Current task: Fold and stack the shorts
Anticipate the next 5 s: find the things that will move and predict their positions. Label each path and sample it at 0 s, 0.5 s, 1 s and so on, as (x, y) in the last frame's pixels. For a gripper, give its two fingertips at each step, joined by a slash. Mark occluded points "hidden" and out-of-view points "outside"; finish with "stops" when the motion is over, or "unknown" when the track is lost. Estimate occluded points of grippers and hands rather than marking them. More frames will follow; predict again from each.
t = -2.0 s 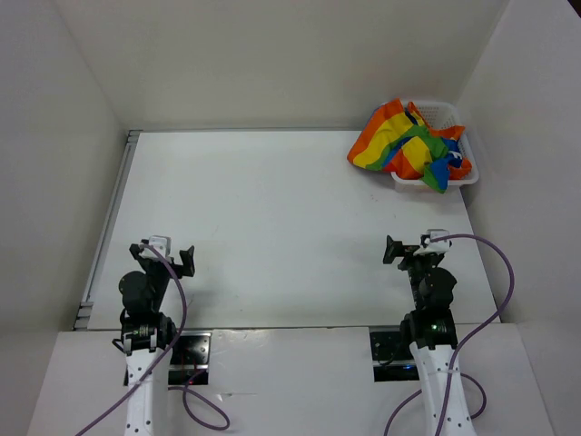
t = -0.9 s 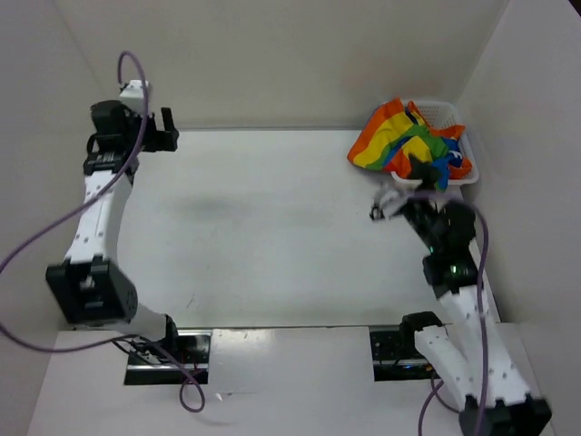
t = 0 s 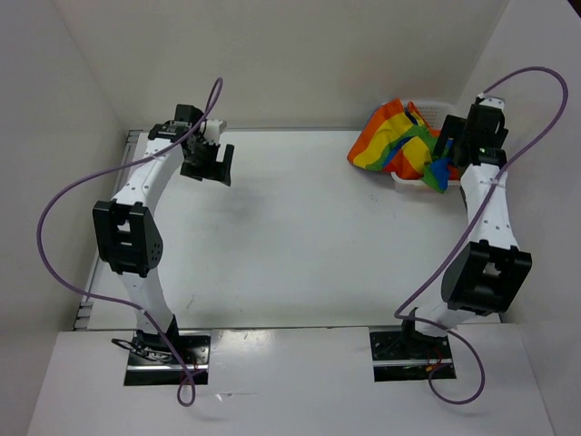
rainbow striped shorts: (409, 146) (409, 146) (408, 145) (397, 105) (361, 124) (320, 184) (293, 221) (295, 220) (286, 201) (264, 148) (241, 95)
robot's left gripper: (203, 179)/(229, 183) (199, 180)/(225, 185) (198, 181)/(225, 185) (192, 164)/(220, 170) (181, 145)/(212, 151) (169, 145)/(201, 151) (203, 213)/(228, 227) (207, 217)/(225, 226) (215, 210)/(226, 215) (216, 199)/(216, 199) (124, 46)/(124, 46)
robot's right gripper: (444, 149)/(476, 158) (440, 168)/(463, 174) (441, 168)/(441, 168) (433, 66)/(433, 66) outside (316, 154)/(316, 154) (329, 164)/(329, 164) (327, 165)/(327, 165) (326, 165)/(326, 165) (323, 145)/(323, 145) (329, 55)/(329, 55)

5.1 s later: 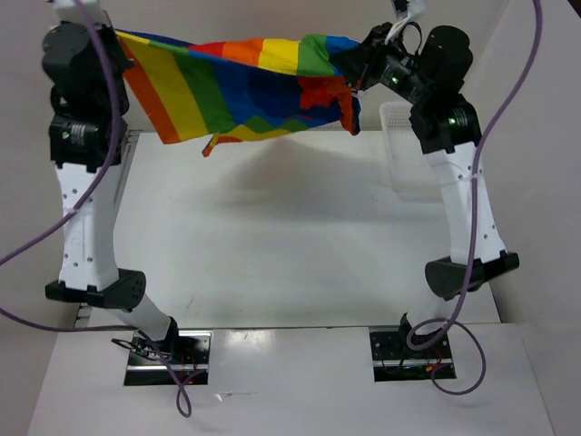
rainbow striped shorts: (238, 87) (232, 141) (250, 176) (281, 184) (292, 197) (300, 207) (293, 211) (286, 211) (276, 208) (271, 211) (267, 211)
robot's left gripper: (100, 29)/(100, 29) outside (162, 41)/(162, 41) (193, 95)/(193, 95) (231, 207)/(231, 207) (234, 233)/(234, 233) (245, 246)/(262, 264) (255, 261)/(271, 285) (224, 250)/(231, 257) (189, 224)/(209, 234) (179, 208)/(208, 216)
robot's right gripper: (330, 56)/(330, 56) (325, 92)/(325, 92) (316, 119)/(316, 119) (330, 155)/(330, 155) (364, 177)/(364, 177) (370, 190)/(370, 190) (368, 190)/(384, 191) (359, 201)/(381, 199) (356, 213)/(357, 213) (329, 236)/(330, 236) (332, 220)/(332, 220)

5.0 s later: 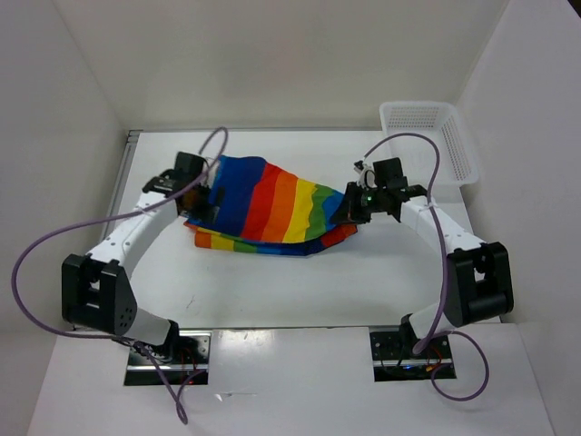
rainbow striped shorts: (267, 211) (268, 210) (269, 210) (271, 211) (277, 219) (283, 223) (283, 223) (276, 220) (271, 227) stops
robot's left gripper: (183, 211)/(211, 220) (185, 231)/(203, 227) (201, 230)/(201, 230) (220, 219)/(220, 219) (233, 261)/(233, 261) (236, 268)/(236, 268) (235, 268)/(235, 268) (224, 257)/(224, 257) (211, 218)/(211, 218) (195, 252)/(195, 252) (179, 249)/(196, 247)
robot's right gripper: (331, 221)/(331, 221) (335, 220)/(335, 220) (335, 221)/(336, 222) (341, 211)/(342, 211) (354, 212)/(355, 213) (354, 199)/(379, 200) (345, 209)/(369, 209) (348, 216)/(348, 216) (340, 237)/(340, 237) (344, 243)/(345, 244) (345, 239)/(355, 243)

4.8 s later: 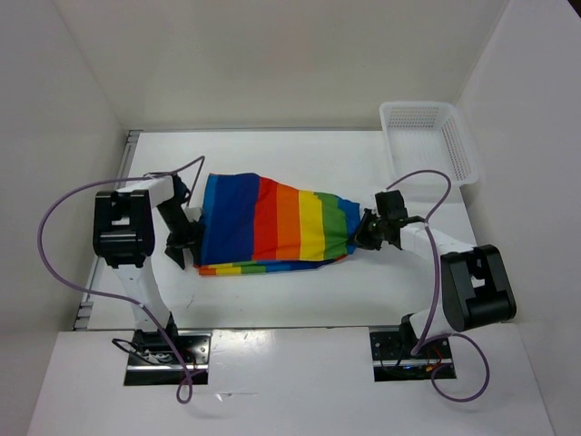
robot's left gripper: (184, 268)/(199, 266) (201, 198)/(219, 200) (244, 239)/(259, 250) (244, 249)/(259, 262) (252, 259)/(254, 260) (253, 258)/(253, 258) (246, 251)/(255, 259) (248, 247)/(260, 256) (207, 211)/(225, 217) (197, 226)/(214, 231) (193, 229)/(210, 233)
robot's right gripper: (349, 242)/(350, 243) (344, 213)/(369, 213) (331, 181)/(342, 178) (327, 198)/(342, 192) (330, 202)/(330, 202) (329, 176)/(329, 176) (327, 166)/(345, 164) (333, 196)/(333, 196) (333, 215)/(333, 215) (321, 188)/(333, 185) (333, 211)/(353, 211)

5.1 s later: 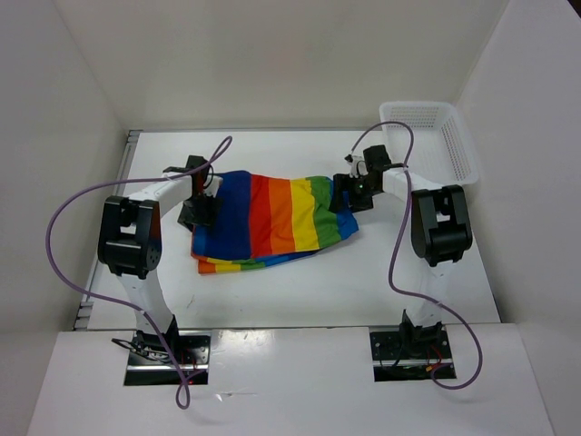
rainbow striped shorts: (271, 221) (265, 221) (267, 221) (282, 218) (298, 210) (313, 200) (320, 196) (326, 193) (313, 195) (305, 197) (291, 195)
robot's left gripper: (193, 230)/(211, 234) (193, 232)/(209, 236) (231, 172)/(250, 180) (270, 207)/(285, 216) (301, 205)/(315, 214) (309, 188)/(323, 198) (252, 202)/(269, 206) (285, 218)/(289, 219) (287, 218)/(288, 218) (281, 214)/(282, 215) (263, 208)/(270, 208)
robot's right gripper: (329, 212)/(348, 212) (336, 219)/(336, 219) (340, 213)/(340, 213) (349, 206)/(349, 206) (364, 178)/(364, 178) (375, 167)/(375, 167) (389, 152)/(389, 152) (362, 157)/(362, 157) (309, 168)/(309, 168) (283, 172)/(283, 172) (272, 180)/(272, 180)

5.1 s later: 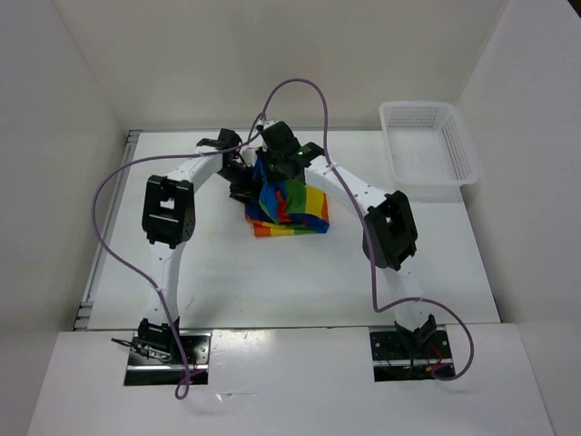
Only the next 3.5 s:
robot's left gripper: (252, 205)/(266, 205) (201, 181)/(220, 179) (243, 167)/(264, 171) (242, 184)/(258, 187) (237, 171)/(260, 177) (173, 140)/(204, 145) (148, 214)/(177, 211) (138, 218)/(167, 212)
robot's right gripper: (267, 180)/(267, 180) (233, 200)/(249, 193) (274, 205)/(274, 205) (281, 227)/(281, 227) (267, 195)/(272, 190) (400, 148)/(422, 147) (433, 165)/(461, 168) (424, 177)/(451, 179)

